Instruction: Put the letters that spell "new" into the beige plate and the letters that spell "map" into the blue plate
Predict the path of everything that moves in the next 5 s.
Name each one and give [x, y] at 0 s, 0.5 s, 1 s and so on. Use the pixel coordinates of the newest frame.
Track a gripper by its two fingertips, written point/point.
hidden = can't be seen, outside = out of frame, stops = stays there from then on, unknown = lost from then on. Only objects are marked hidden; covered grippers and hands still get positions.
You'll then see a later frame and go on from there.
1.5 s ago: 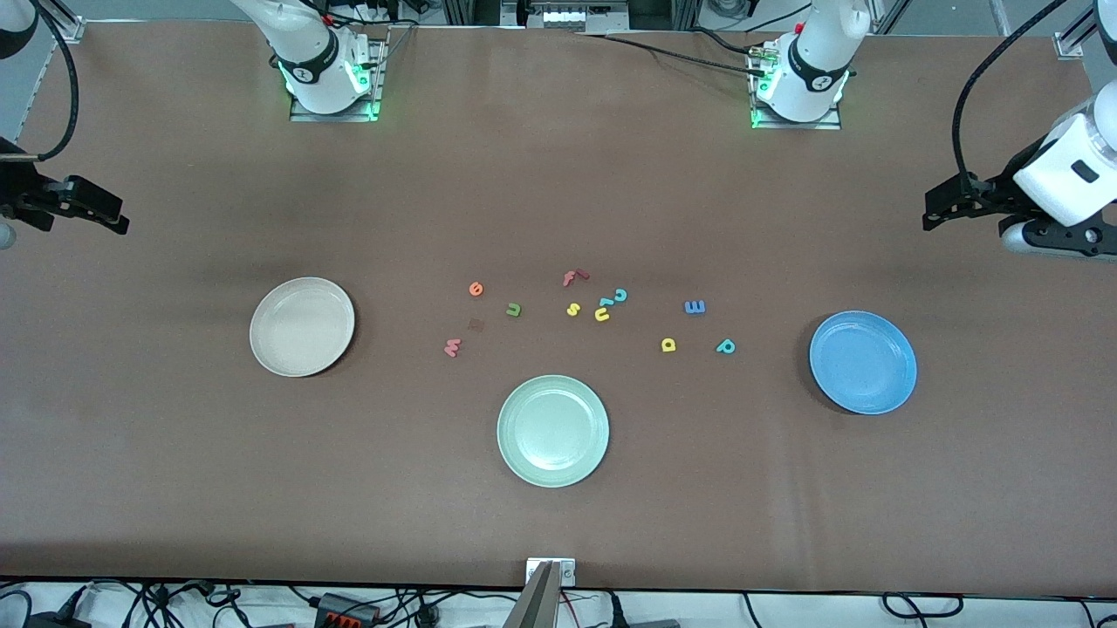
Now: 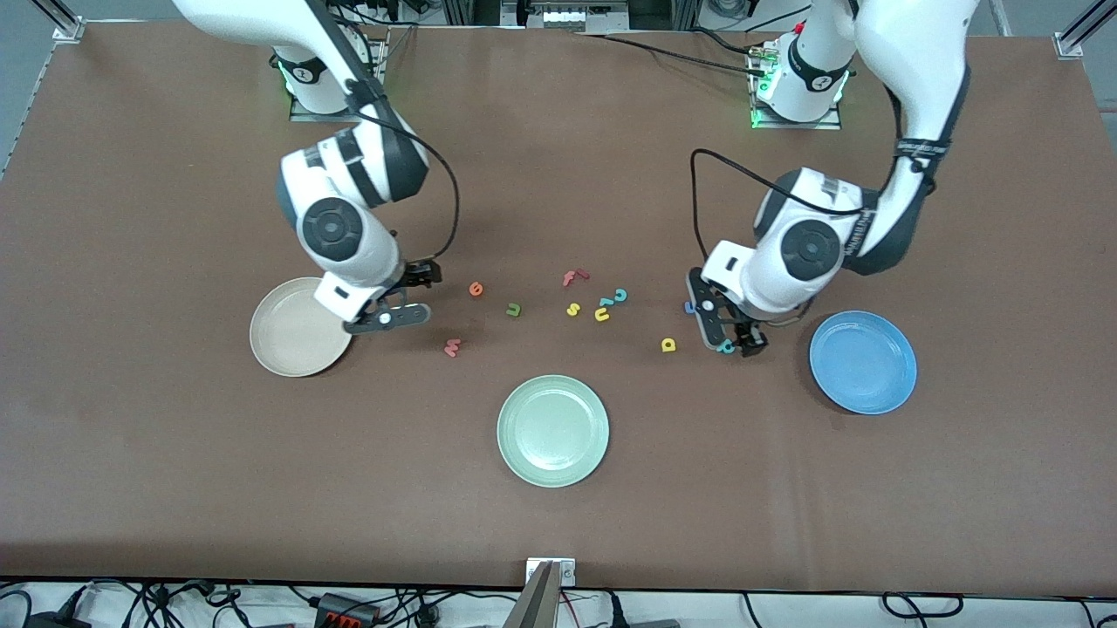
orange letter e: [477, 288] [477, 288] [477, 288] [477, 288] [477, 288] hidden hidden hidden [319, 318] stops
blue letter m: [695, 307] [695, 307] [695, 307] [695, 307] [702, 312] hidden hidden hidden [827, 352] stops
robot's left gripper: [720, 296]/[735, 342] [687, 275]/[695, 317] [686, 285]/[690, 314] [687, 298]/[690, 312] [701, 308]/[704, 320] [781, 323]/[787, 335] [828, 340]/[835, 352] [797, 333]/[818, 371] [718, 320]/[750, 355] [709, 330]/[742, 355] [716, 338]/[730, 348]
robot's right gripper: [375, 292]/[424, 283] [424, 294]/[468, 284] [454, 286]/[486, 276] [457, 294]/[486, 285] [460, 294]/[484, 287] [460, 298]/[473, 294] [352, 322]/[367, 322] [310, 313]/[324, 315] [304, 329]/[347, 333] [412, 324]/[459, 322] [470, 311]/[510, 320]

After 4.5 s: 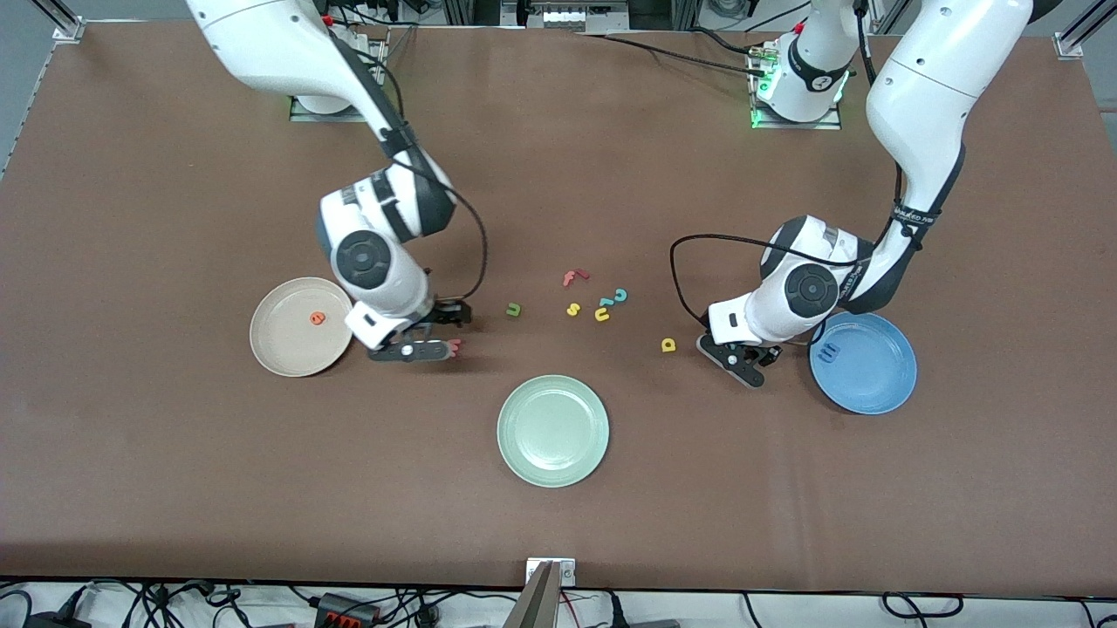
green letter n: [513, 310] [513, 310] hidden hidden hidden hidden hidden hidden [293, 330] [295, 330] hidden
robot's left gripper: [709, 330]/[742, 355] [716, 338]/[730, 348] [718, 340]/[729, 348] [750, 343]/[761, 351] [834, 350]/[847, 357] [851, 345]/[865, 352] [795, 336]/[832, 361] [706, 328]/[753, 340] [646, 330]/[688, 325] [655, 344]/[688, 339] [655, 342]/[680, 339]
robot's right gripper: [412, 324]/[459, 322] [470, 311]/[510, 320] [487, 305]/[522, 316] [495, 305]/[525, 315] [506, 310]/[518, 314] [445, 330]/[458, 336] [343, 325]/[356, 329] [287, 326]/[300, 328] [273, 328]/[296, 332] [247, 343]/[293, 351] [343, 335]/[389, 347]

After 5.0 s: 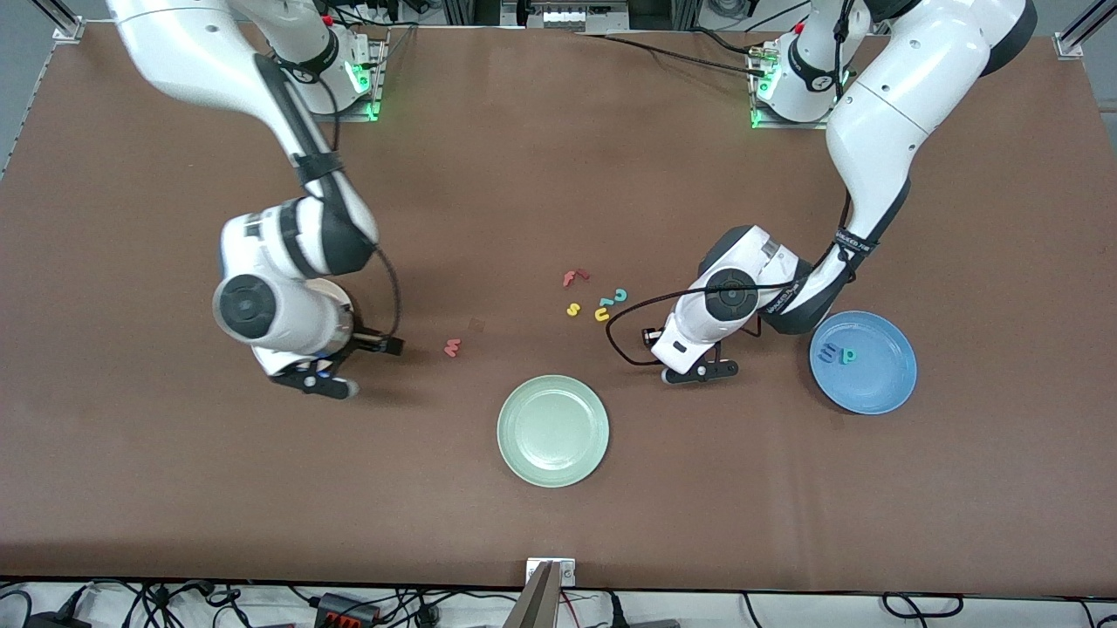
pink letter w: [452, 347] [452, 347] hidden hidden hidden hidden hidden hidden hidden [328, 328] [328, 328]
robot's left gripper: [655, 342]/[680, 339] [662, 344]/[675, 342] [717, 346]/[731, 345] [839, 354]/[854, 358] [868, 349]/[882, 353] [851, 348]/[887, 359] [838, 329]/[887, 346] [821, 278]/[871, 300] [825, 254]/[877, 274] [870, 239]/[930, 250] [875, 261]/[940, 270]
robot's right gripper: [343, 335]/[389, 347] [407, 348]/[447, 365] [439, 339]/[475, 352] [431, 342]/[464, 355] [437, 344]/[462, 352] [432, 348]/[444, 352] [313, 322]/[326, 326] [308, 316]/[321, 319] [314, 326]/[328, 329] [281, 330]/[325, 341] [217, 331]/[268, 345]

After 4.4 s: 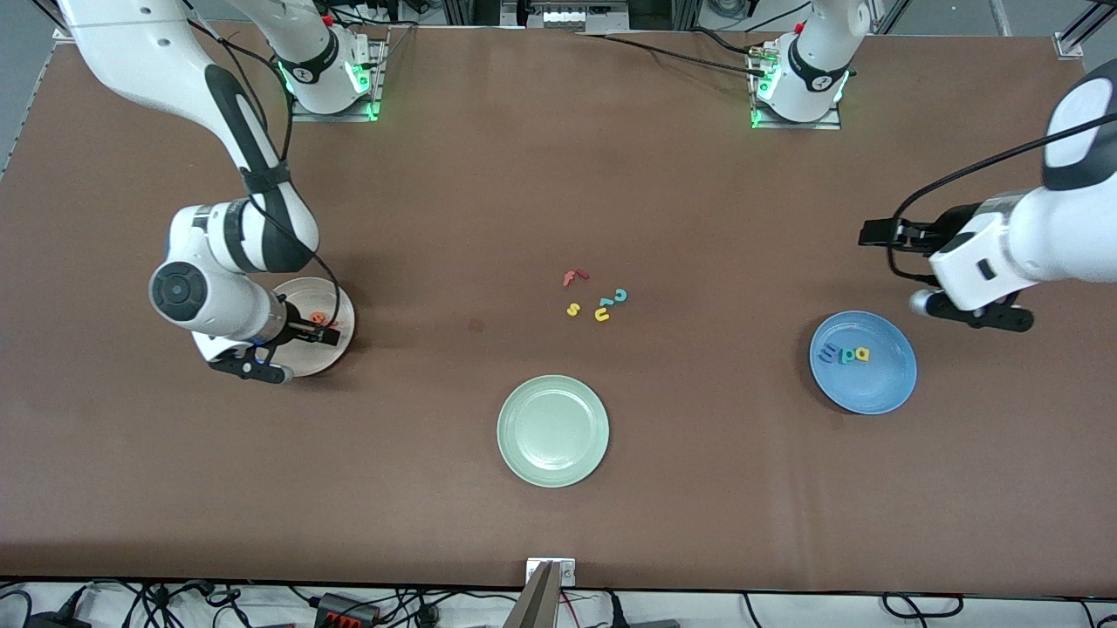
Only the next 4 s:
robot's left gripper: [864, 238]/[923, 250] [872, 255]/[935, 265] [880, 254]/[947, 263] [896, 238]/[961, 244] [910, 230]/[975, 235] [910, 245]/[977, 251] stops
robot's right gripper: [289, 330]/[329, 340] [227, 330]/[278, 345] [122, 326]/[181, 337] [16, 284]/[82, 292] [32, 267]/[99, 273] [46, 230]/[113, 235] stops

